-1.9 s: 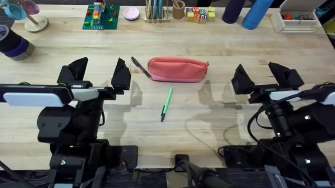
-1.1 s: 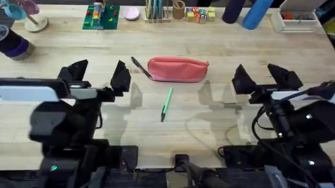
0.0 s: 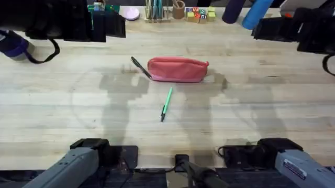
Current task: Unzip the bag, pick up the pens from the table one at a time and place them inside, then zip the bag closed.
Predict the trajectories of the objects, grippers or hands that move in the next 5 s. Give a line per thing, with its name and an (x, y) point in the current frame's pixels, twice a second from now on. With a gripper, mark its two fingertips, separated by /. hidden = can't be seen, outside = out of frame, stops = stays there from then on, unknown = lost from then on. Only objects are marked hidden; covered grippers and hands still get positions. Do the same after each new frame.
robot's left gripper: (81, 30)/(116, 31) (83, 31)/(118, 32) (103, 21)/(131, 41) (127, 15)/(141, 49) (137, 25)/(144, 55) (140, 37)/(146, 61) (144, 49)/(149, 68) (151, 52)/(155, 68) (153, 52)/(157, 69) (155, 58)/(156, 63) (157, 62)/(157, 62)

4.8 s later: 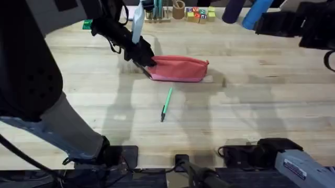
robot's right gripper: (257, 25)/(288, 29) (257, 25)/(288, 29) (247, 36)/(276, 28) (240, 52)/(263, 29) (241, 58)/(257, 23) (238, 65)/(245, 30) (238, 65)/(244, 29) (236, 64)/(241, 30) (227, 67)/(228, 38) (215, 69)/(214, 44) (208, 70)/(206, 48)

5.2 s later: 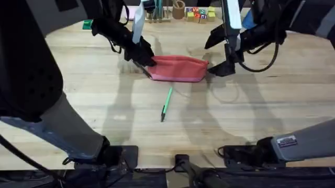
robot's right gripper: (207, 69)/(205, 48) (207, 66)/(205, 51) (206, 62)/(205, 57) (205, 60)/(205, 60) (206, 56)/(206, 56) (203, 53)/(203, 53) (205, 66)/(204, 45) (208, 71)/(207, 47) (212, 53)/(213, 27) (217, 53)/(212, 25) (216, 56)/(208, 30)

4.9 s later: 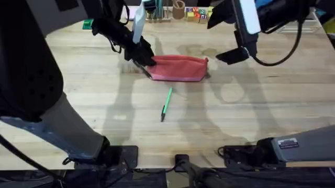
robot's right gripper: (216, 55)/(208, 28) (217, 62)/(208, 36) (215, 63)/(205, 38) (213, 67)/(203, 43) (210, 68)/(200, 47) (208, 66)/(200, 51) (204, 60)/(204, 59) (204, 61)/(204, 60) (206, 62)/(206, 61) (203, 63)/(203, 63) (199, 61)/(199, 61)

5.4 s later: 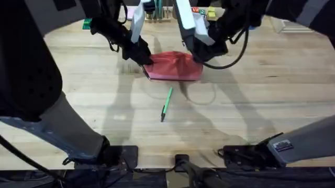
pink zippered pencil bag: (174, 66) (172, 63) (170, 62) (167, 60) (166, 59) (165, 58) (167, 60) (171, 63) stops
robot's right gripper: (192, 57)/(192, 57) (185, 50)/(185, 50) (178, 51)/(178, 51) (173, 46)/(173, 46) (168, 44)/(168, 44) (167, 43)/(167, 43) (164, 41)/(164, 41) (146, 59)/(141, 30) (167, 52)/(166, 26) (185, 49)/(186, 20) (197, 42)/(208, 9)

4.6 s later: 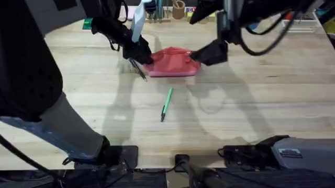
robot's right gripper: (188, 52)/(189, 22) (199, 37)/(215, 8) (201, 24)/(226, 25) (201, 24)/(227, 28) (194, 36)/(222, 38) (183, 48)/(211, 48) (177, 48)/(203, 51) (175, 54)/(200, 59) (170, 56)/(193, 61) (172, 55)/(193, 59) (179, 55)/(191, 57)

